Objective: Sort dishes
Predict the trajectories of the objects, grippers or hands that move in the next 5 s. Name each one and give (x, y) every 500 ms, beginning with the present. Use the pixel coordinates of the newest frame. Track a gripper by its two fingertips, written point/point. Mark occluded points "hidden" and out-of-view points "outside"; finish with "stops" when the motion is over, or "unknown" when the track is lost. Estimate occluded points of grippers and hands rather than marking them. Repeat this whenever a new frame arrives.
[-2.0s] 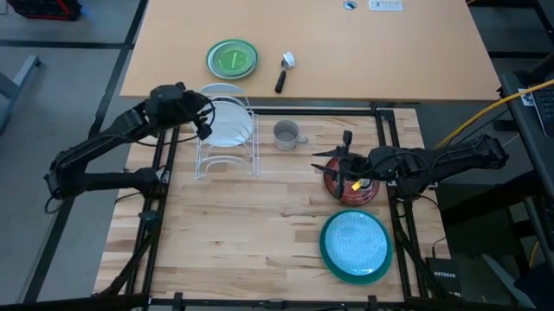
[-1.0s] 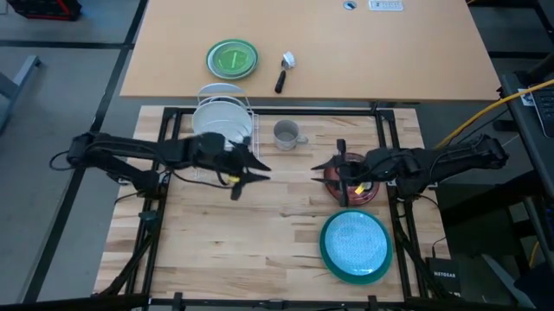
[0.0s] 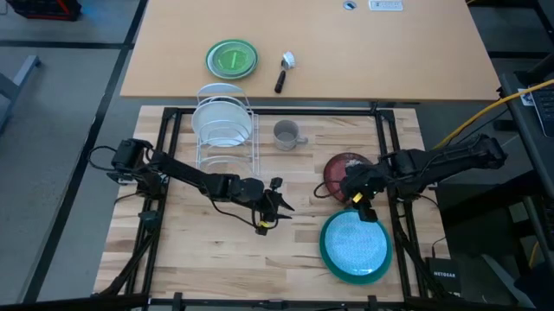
red floral plate: (351, 179) (351, 179) (351, 179) (345, 181) (337, 184) (332, 185) stops
robot's left gripper: (293, 212)/(292, 218) (294, 209)/(293, 216) (293, 209)/(293, 215) (293, 209)/(292, 215) (290, 210)/(290, 216) (282, 212)/(283, 217) (277, 208)/(279, 212) (285, 193)/(289, 196) (287, 198)/(290, 200) stops
robot's right gripper: (344, 209)/(343, 203) (353, 183)/(354, 177) (349, 167)/(351, 162) (336, 179)/(338, 174) (313, 195)/(314, 189) (304, 202)/(304, 196) (330, 177)/(332, 171) (356, 171)/(357, 166) (352, 164)/(353, 160) (353, 158)/(354, 155) (348, 162)/(349, 159)

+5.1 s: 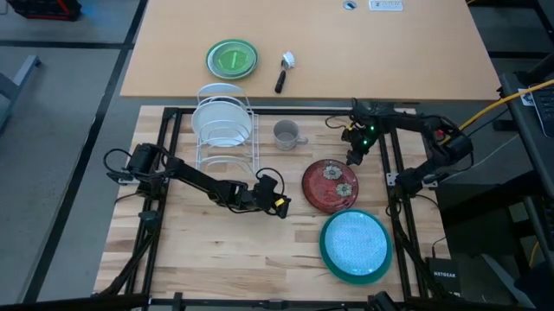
red floral plate: (331, 186) (331, 186) (330, 186) (326, 189) (320, 194) (313, 201) (311, 205) (312, 204) (314, 202) (310, 188) (291, 157)
teal plate: (356, 246) (356, 246) (356, 246) (356, 247) (357, 249) (358, 251) (359, 253) stops
robot's left gripper: (287, 198)/(290, 200) (287, 198)/(290, 200) (291, 201)/(295, 203) (292, 197)/(295, 199) (290, 196)/(294, 198) (289, 197)/(293, 198) (292, 196)/(293, 197) (294, 197)/(295, 197) (297, 192)/(297, 192) (295, 177)/(295, 177) (273, 148)/(273, 148)
robot's right gripper: (347, 164)/(348, 161) (345, 175)/(346, 173) (343, 176)/(345, 174) (336, 180)/(338, 178) (328, 183)/(330, 181) (321, 190)/(321, 187) (313, 196)/(313, 193) (302, 187)/(302, 184) (293, 172)/(290, 167) (320, 157)/(315, 150) (359, 155)/(354, 146)

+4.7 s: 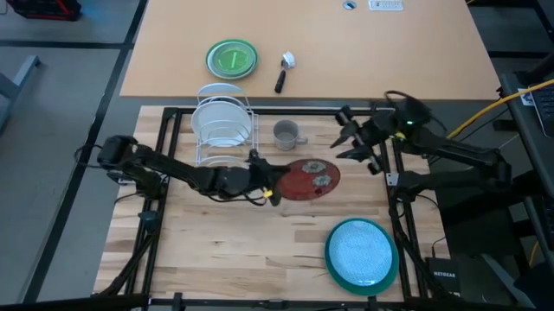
red floral plate: (308, 180) (279, 143) (252, 122) (238, 121) (229, 129) (224, 139) (222, 143) stops
robot's left gripper: (290, 167)/(290, 167) (258, 134)/(258, 134) (232, 112)/(232, 112) (224, 107)/(224, 108) (218, 120)/(218, 120) (219, 130)/(219, 130) (219, 133)/(219, 134) (219, 132)/(220, 134) (217, 128)/(220, 135) (215, 123)/(219, 129) (219, 116)/(224, 123)
robot's right gripper: (337, 155)/(331, 147) (365, 156)/(360, 146) (347, 159)/(343, 150) (338, 160)/(335, 152) (338, 160)/(335, 152) (330, 161)/(327, 153) (317, 164)/(314, 157) (311, 166)/(308, 159) stops

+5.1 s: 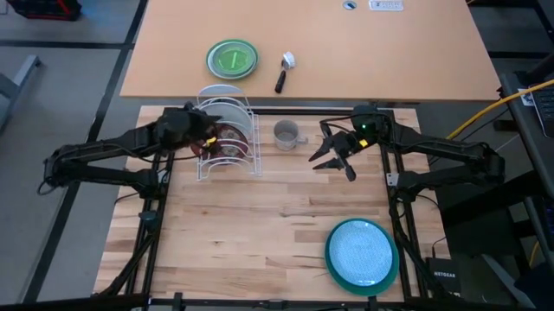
light blue patterned plate: (361, 253) (361, 253) (361, 253) (361, 253) (357, 251) (346, 242) (335, 232) (334, 230) (331, 233) (320, 236) (313, 234)
teal plate: (362, 257) (362, 257) (362, 257) (362, 257) (358, 255) (346, 244) (334, 233) (333, 230) (330, 231) (320, 233) (313, 230)
robot's left gripper: (223, 118)/(228, 125) (251, 168)/(252, 175) (272, 195)/(272, 203) (277, 206)/(276, 214) stops
robot's right gripper: (313, 168)/(309, 162) (324, 197)/(321, 192) (343, 233)/(339, 226) (338, 240)/(336, 234) (334, 234)/(332, 228) (328, 223)/(326, 217) (320, 209)/(318, 203) (321, 208)/(319, 203) (321, 214)/(320, 210) (311, 211)/(310, 210) (302, 205)/(302, 204)

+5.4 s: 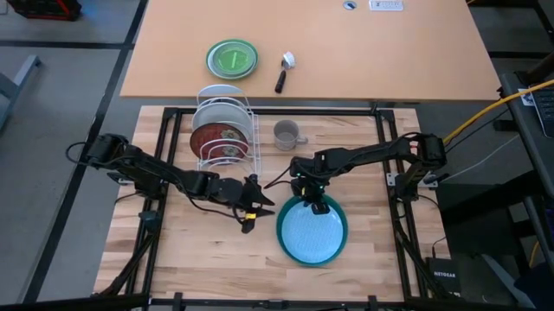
light blue patterned plate: (313, 232) (312, 232) (312, 232) (305, 224) (300, 218) stops
robot's left gripper: (274, 206)/(274, 213) (284, 210)/(284, 217) (278, 208)/(279, 215) (280, 207)/(281, 214) (275, 201)/(277, 208) (275, 201)/(276, 208) (276, 197)/(277, 204) (276, 190)/(277, 196) (274, 202)/(276, 208) (275, 207)/(277, 212) (277, 208)/(279, 214)
robot's right gripper: (305, 204)/(305, 203) (304, 204)/(304, 203) (305, 205)/(304, 204) (297, 199)/(296, 198) (295, 191)/(295, 191) (296, 196)/(296, 196) stops

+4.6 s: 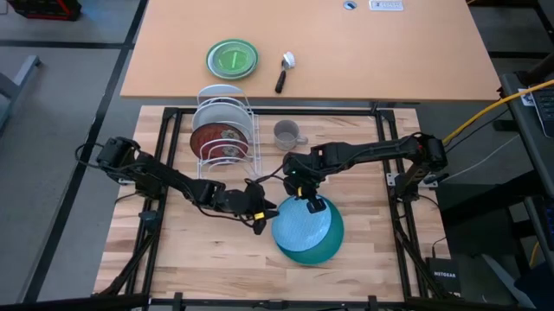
light blue patterned plate: (301, 222) (301, 222) (301, 222) (298, 222) (296, 221) (297, 220) (298, 220) (295, 215) (284, 183) (251, 139) (231, 134)
robot's left gripper: (277, 208)/(279, 214) (277, 208)/(279, 214) (276, 204)/(279, 212) (280, 206)/(284, 216) (281, 207)/(284, 213) (283, 209)/(283, 210) (284, 209)/(284, 209) (283, 204)/(283, 204) (271, 176)/(271, 176) (225, 129)/(225, 129) (212, 131)/(212, 131)
robot's right gripper: (296, 197)/(296, 197) (296, 197)/(296, 197) (296, 197)/(296, 197) (293, 197)/(293, 196) (292, 196)/(292, 196) (292, 198)/(292, 196) (293, 200)/(291, 194) (291, 179)/(289, 172) (303, 152)/(301, 143) (314, 143)/(313, 134) (318, 143)/(316, 135)

